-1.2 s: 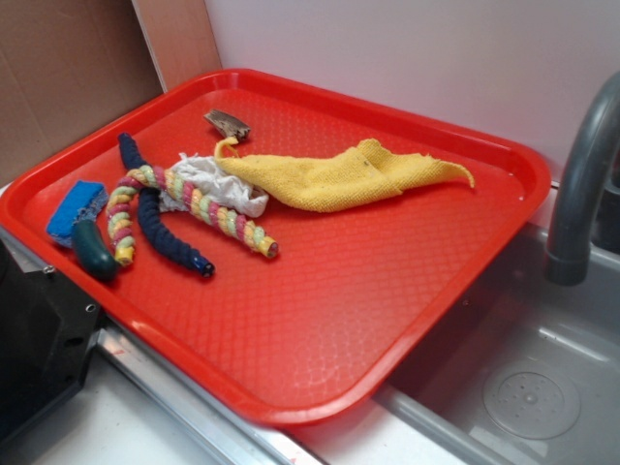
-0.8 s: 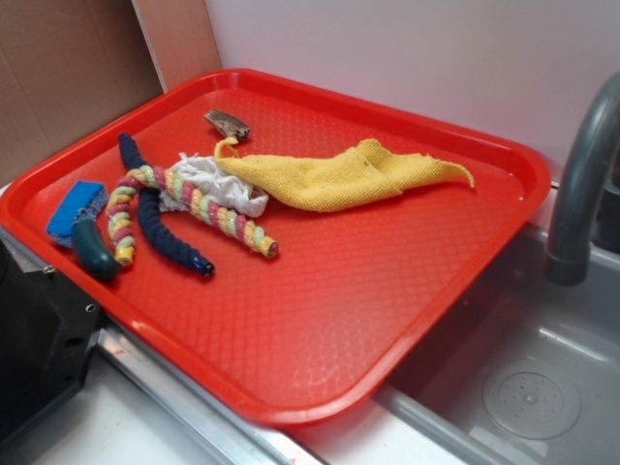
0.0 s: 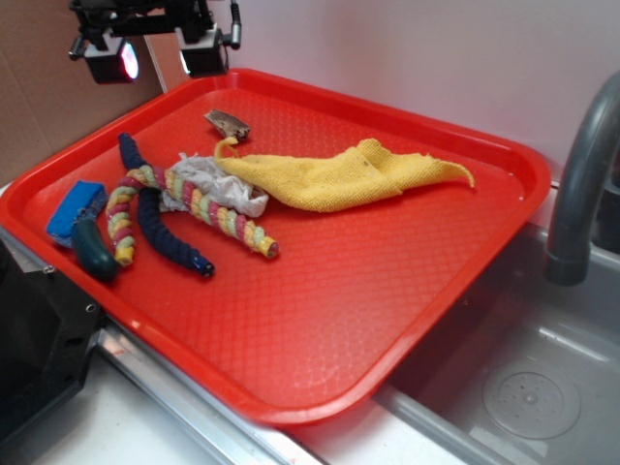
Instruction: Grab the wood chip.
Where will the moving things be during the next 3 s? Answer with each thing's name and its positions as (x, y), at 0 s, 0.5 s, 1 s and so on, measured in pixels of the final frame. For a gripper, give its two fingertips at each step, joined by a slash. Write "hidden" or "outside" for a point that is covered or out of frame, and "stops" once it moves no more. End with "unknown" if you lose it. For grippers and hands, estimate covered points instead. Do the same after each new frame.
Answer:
brown wood chip: (228, 125) (228, 125) (228, 125) (228, 124) (230, 121) (222, 114) (138, 20)
robot's right gripper: (131, 81)/(204, 77) (135, 80)/(206, 68) (172, 87)/(239, 68) (192, 122)/(254, 108) (206, 140)/(260, 129) (219, 130)/(249, 125) (159, 23)/(194, 20)

